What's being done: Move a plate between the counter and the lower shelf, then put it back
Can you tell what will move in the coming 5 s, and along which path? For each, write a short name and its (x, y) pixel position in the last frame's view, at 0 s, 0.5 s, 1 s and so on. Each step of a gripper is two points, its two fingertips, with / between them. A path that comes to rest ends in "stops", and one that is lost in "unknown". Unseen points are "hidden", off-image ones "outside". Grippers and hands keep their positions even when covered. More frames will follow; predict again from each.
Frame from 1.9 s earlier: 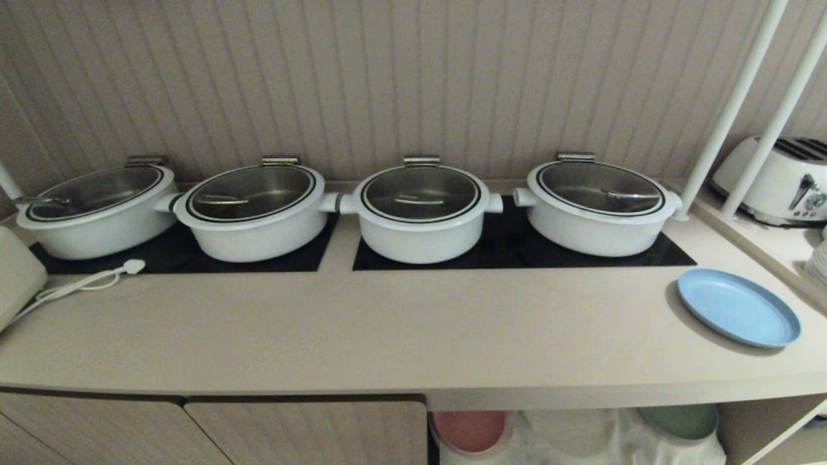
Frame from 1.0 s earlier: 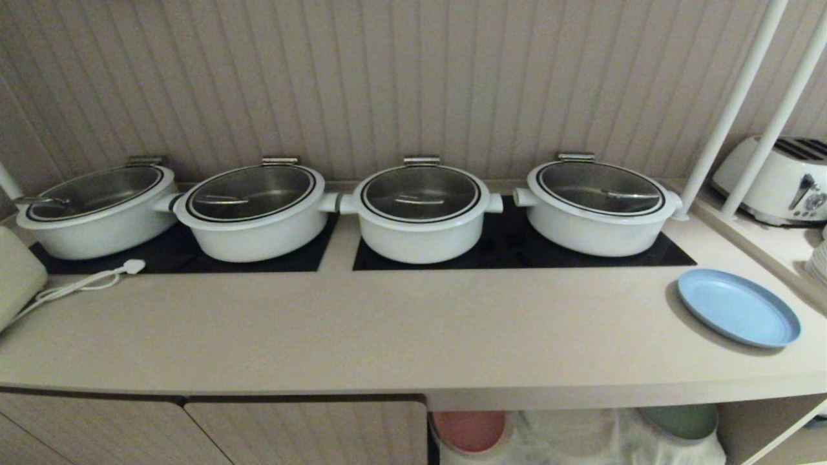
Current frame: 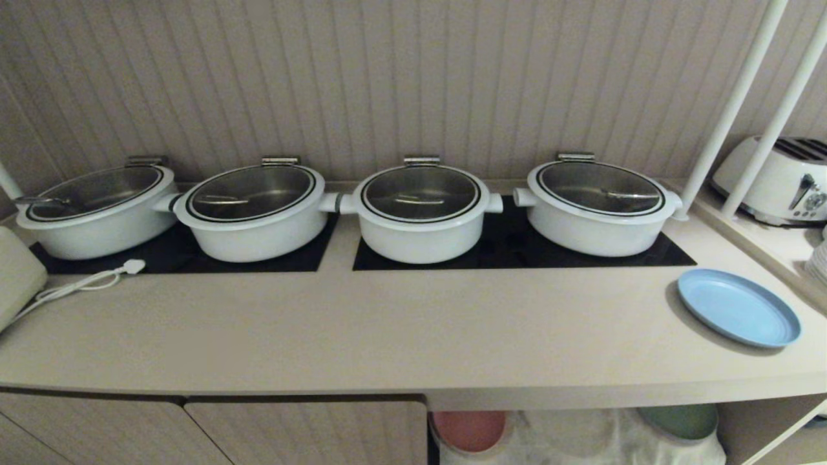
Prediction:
blue plate: (739, 307) (739, 307) (739, 308) (736, 311) (686, 313) (635, 314) (583, 314) (572, 315) stops

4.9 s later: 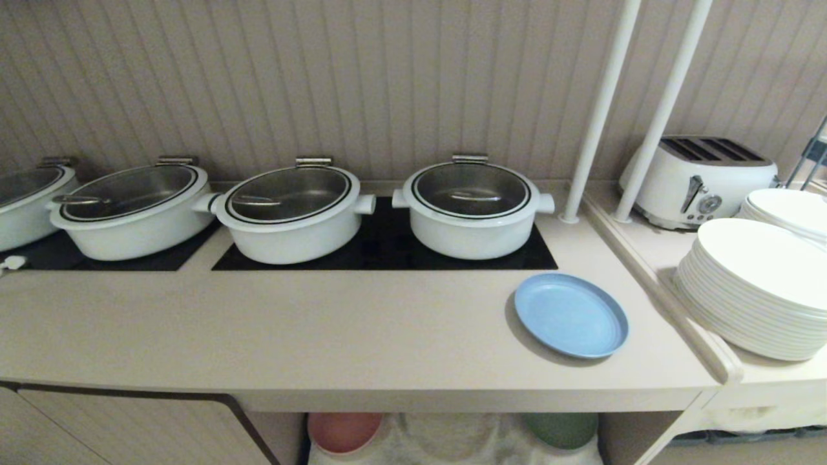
robot's right gripper: outside (780, 282)/(783, 282) (720, 301)/(723, 302) (679, 306)/(681, 306) (648, 304)/(650, 304) (633, 309)/(635, 309) (627, 311)/(631, 311) (616, 306)/(650, 302) (607, 310)/(651, 306) (599, 311)/(647, 308) (593, 310)/(643, 310)

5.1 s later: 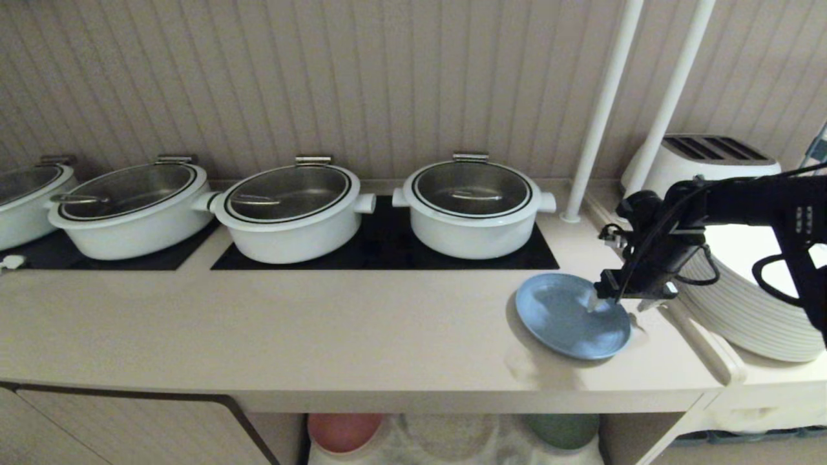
blue plate: (572, 315) (572, 315) (572, 315) (569, 311) (569, 311) (572, 314) (584, 330) (610, 356) (638, 378) (667, 434) (675, 464)
robot's right gripper: (593, 311)/(643, 311) (593, 315)/(642, 312) (599, 315)/(636, 313) (613, 309)/(616, 309) (613, 307)/(617, 307) (621, 303)/(624, 303) (634, 314)/(637, 314) (672, 337)/(676, 337) (709, 361)/(713, 362) (752, 429)/(756, 429) outside

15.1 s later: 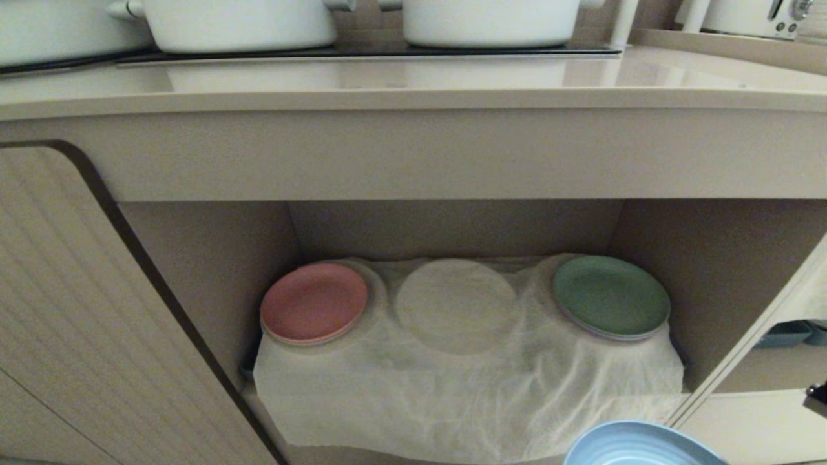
blue plate: (655, 464) (655, 464) (655, 464) (655, 464) (654, 464) (650, 464) (645, 464) (638, 459) (622, 428) (606, 397) (589, 372)
robot's right gripper: outside outside outside outside outside outside outside outside (703, 455)/(707, 457) (676, 411)/(680, 413) (652, 386)/(656, 388)

